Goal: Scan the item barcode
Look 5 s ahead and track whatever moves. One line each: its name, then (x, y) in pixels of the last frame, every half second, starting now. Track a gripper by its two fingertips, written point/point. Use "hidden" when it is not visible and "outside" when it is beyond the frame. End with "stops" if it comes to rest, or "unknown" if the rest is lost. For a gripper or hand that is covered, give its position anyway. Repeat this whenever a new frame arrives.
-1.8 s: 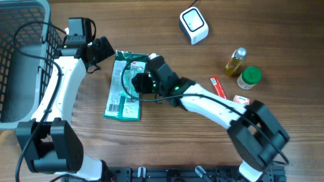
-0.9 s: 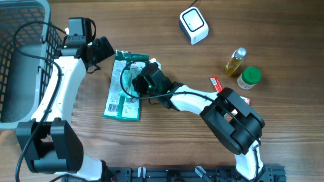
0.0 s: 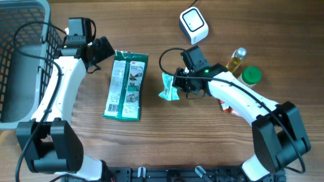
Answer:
small teal wipes packet: (170, 87) (178, 89) (184, 90) (184, 90) (182, 91) (180, 91) (180, 91) (180, 91) (180, 91) (180, 91) (185, 94)
robot's right gripper: (175, 84)/(176, 84) (184, 85)/(192, 88) (184, 87)/(184, 87) (184, 88)/(184, 88) (178, 93)/(178, 93) (175, 94)/(175, 94) (175, 94)/(175, 94) (175, 94)/(175, 94) (175, 94)/(175, 94) (175, 94)/(175, 94) (183, 89)/(183, 89)

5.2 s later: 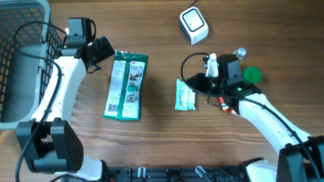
small teal wipes packet: (185, 95) (185, 95) (186, 95) (186, 96) (186, 96) (185, 97) (182, 97) (179, 97) (178, 96) stops
robot's right gripper: (188, 81)/(188, 81) (182, 84)/(182, 84) (179, 83)/(179, 83) (186, 104)/(187, 104) (195, 97)/(195, 97) (207, 98)/(208, 99) (194, 107)/(194, 107) (169, 114)/(171, 115) (181, 101)/(191, 103) (187, 102)/(196, 105) (197, 87)/(201, 89)

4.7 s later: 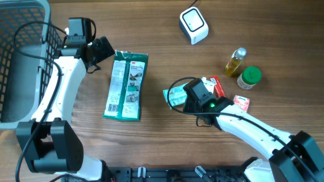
robot's left gripper: (87, 60)/(109, 48) (87, 60)/(108, 48) (87, 60)/(108, 48) (99, 55)/(119, 43) (131, 63)/(146, 57) (154, 71)/(171, 70) (159, 80)/(174, 80) (166, 89)/(177, 89) (165, 91)/(173, 91) (165, 87)/(166, 87) (165, 93)/(170, 93)
robot's right gripper: (189, 103)/(195, 105) (198, 83)/(202, 85) (196, 84)/(205, 88) (197, 85)/(207, 90) (197, 85)/(207, 90) (196, 85)/(207, 90) (193, 85)/(207, 91) (195, 86)/(207, 92) (189, 89)/(201, 95) stops

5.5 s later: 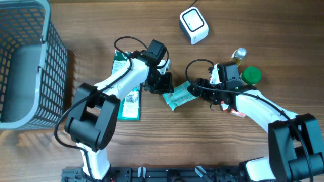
robot's left gripper: (167, 91)/(173, 91) (165, 92)/(170, 92) (165, 94)/(170, 94) (165, 94)/(170, 93) (165, 93)/(169, 93) (165, 93)/(169, 93) (156, 79)/(161, 79) (96, 55)/(120, 47) stops
robot's right gripper: (188, 89)/(200, 94) (189, 89)/(200, 94) (183, 86)/(191, 90) (183, 89)/(187, 91) (181, 90)/(187, 94) (186, 94)/(188, 96) stops

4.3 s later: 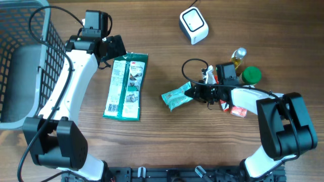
small teal wipes packet: (178, 96) (179, 96) (180, 96) (182, 97) (185, 98) (185, 89) (184, 69) (183, 49) (184, 31) (187, 19) (191, 25)
robot's right gripper: (186, 94)/(187, 94) (186, 94)/(187, 94) (186, 94)/(187, 94) (194, 91)/(195, 91) (196, 93)/(197, 93) (196, 94)/(196, 93) (196, 93)/(196, 93) (202, 63)/(203, 63) (182, 17)/(183, 16) (185, 10)/(186, 9) (185, 25)/(186, 24)

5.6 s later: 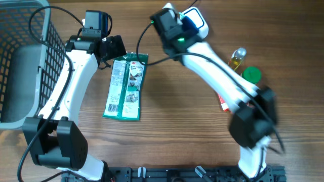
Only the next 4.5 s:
small teal wipes packet: (184, 21) (192, 73) (197, 105) (199, 107) (204, 100) (207, 95) stops
robot's right gripper: (189, 26)/(190, 26) (192, 95)/(193, 94) (183, 88)/(196, 85) (183, 112)/(183, 112) (189, 103)/(191, 103) (188, 91)/(192, 91) (172, 96)/(182, 97) stops

